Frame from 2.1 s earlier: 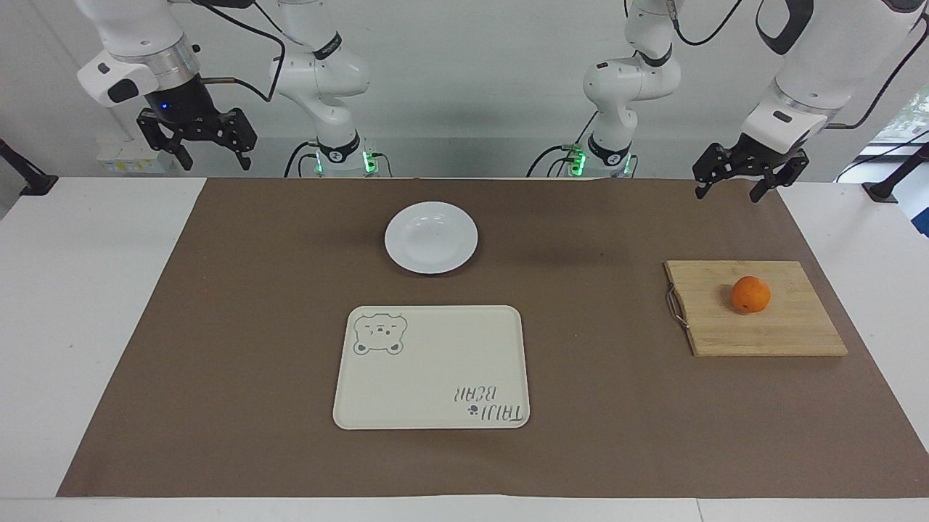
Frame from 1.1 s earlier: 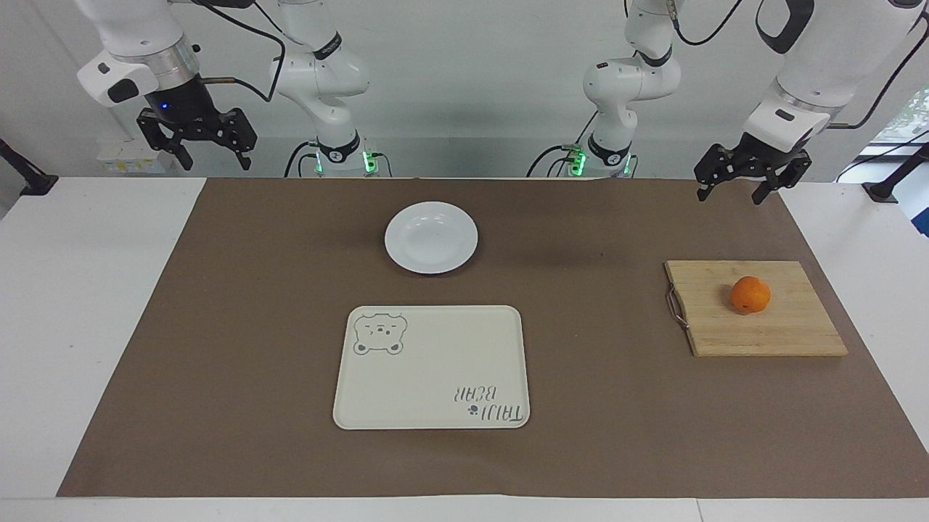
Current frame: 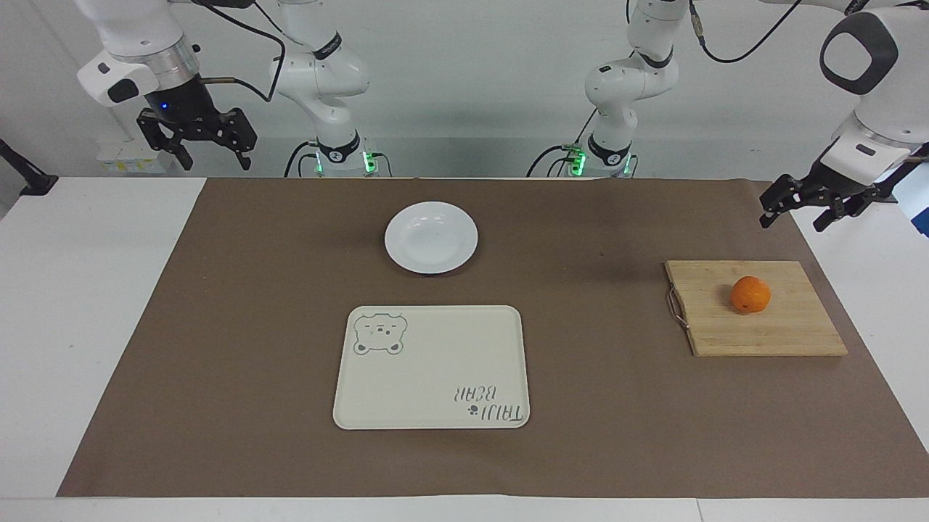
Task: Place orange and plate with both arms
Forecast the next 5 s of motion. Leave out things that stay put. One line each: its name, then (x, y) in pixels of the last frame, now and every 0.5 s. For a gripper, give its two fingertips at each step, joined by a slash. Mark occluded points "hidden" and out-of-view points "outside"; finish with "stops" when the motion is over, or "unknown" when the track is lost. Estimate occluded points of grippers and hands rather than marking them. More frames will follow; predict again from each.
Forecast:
orange: (750, 294) (750, 294) (750, 294) (750, 295) (750, 296) (759, 293) (771, 290) (768, 269) (719, 254) (637, 243) (543, 222)
right gripper: (764, 226)/(817, 229) (770, 254)/(823, 258) (758, 276)/(807, 284) (744, 286)/(789, 295) (732, 289)/(775, 299) (736, 289)/(779, 297) (746, 287)/(791, 291) (743, 269)/(790, 267) (693, 255)/(740, 252) (613, 244)/(658, 241) (523, 223)/(565, 219)

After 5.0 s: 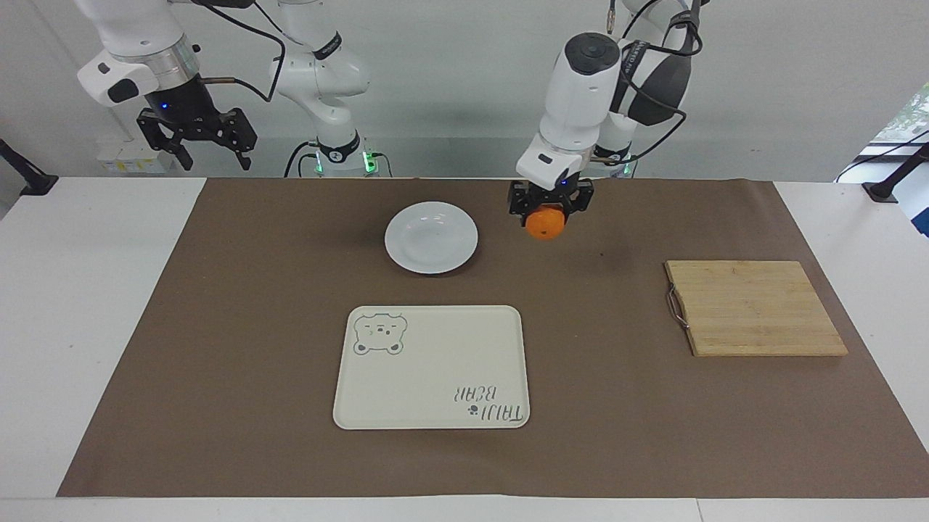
orange: (544, 222) (482, 211) (459, 218) (447, 225) (438, 231) stops
left gripper: (187, 168)/(247, 168) (187, 168)/(247, 168) (187, 168)/(247, 168) (187, 168)/(247, 168) (187, 168)/(247, 168) (190, 169)/(249, 168) (212, 180)/(269, 177) (270, 210)/(319, 200) (326, 231)/(364, 215) (367, 243)/(396, 223) (372, 244)/(395, 223)
right gripper: (524, 223)/(566, 219) (463, 212)/(501, 211) (441, 221)/(477, 218) (430, 228)/(465, 225) (422, 232)/(456, 231) (424, 235)/(462, 233) (455, 249)/(496, 247) (524, 281)/(568, 279) (592, 292)/(638, 290) (648, 279)/(699, 281) (683, 262)/(736, 262)

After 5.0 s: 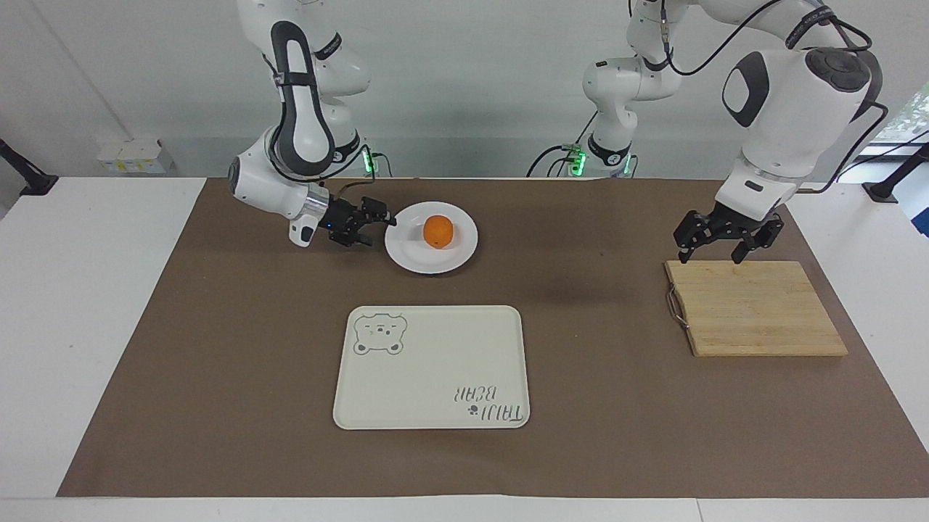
orange: (438, 231) (438, 231) (438, 231) (438, 231) (442, 231) (451, 238) (456, 251) (452, 264) (458, 286) (457, 327) (456, 358)
white plate: (431, 236) (431, 236) (431, 236) (431, 236) (435, 236) (440, 237) (441, 239) (438, 250) (438, 276) (437, 315) (436, 343)
left gripper: (372, 244)/(395, 223) (377, 241)/(399, 222) (381, 238)/(401, 221) (394, 235)/(410, 221) (405, 233)/(414, 226) (407, 235)/(411, 231) (405, 239)/(408, 236) (400, 251)/(402, 247) (396, 275)/(399, 271) (393, 310)/(396, 306) (392, 337)/(396, 332)
right gripper: (682, 262)/(736, 262) (699, 258)/(751, 260) (697, 258)/(750, 260) (704, 243)/(758, 243) (709, 219)/(765, 220) (711, 209)/(768, 210) stops

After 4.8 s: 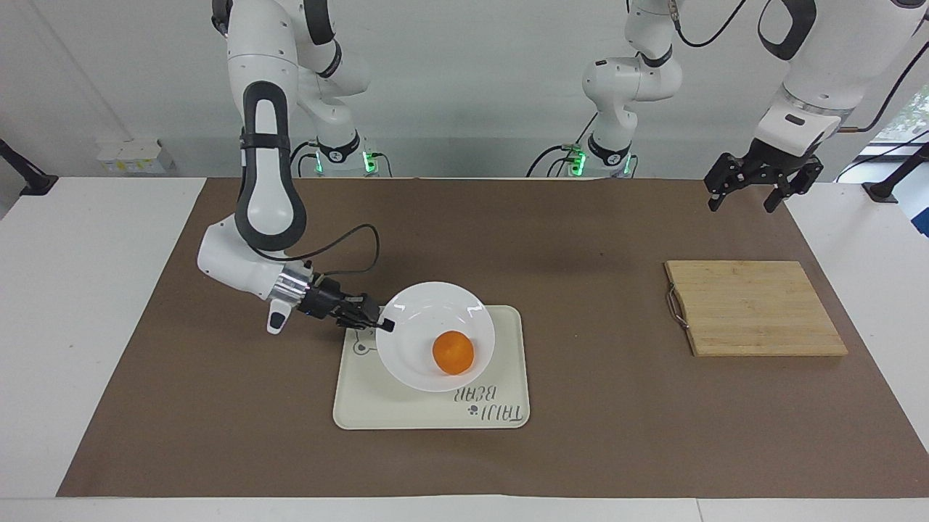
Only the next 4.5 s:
orange: (453, 352) (458, 363) (456, 364) (453, 364) (442, 368) (432, 367) stops
left gripper: (390, 329)/(393, 325) (393, 344)/(397, 340) (391, 347)/(395, 342) (391, 347)/(398, 341) (364, 341)/(389, 327) (315, 309)/(353, 299) (270, 270)/(318, 264) (238, 223)/(291, 220) (212, 176)/(268, 173) (200, 162)/(258, 162)

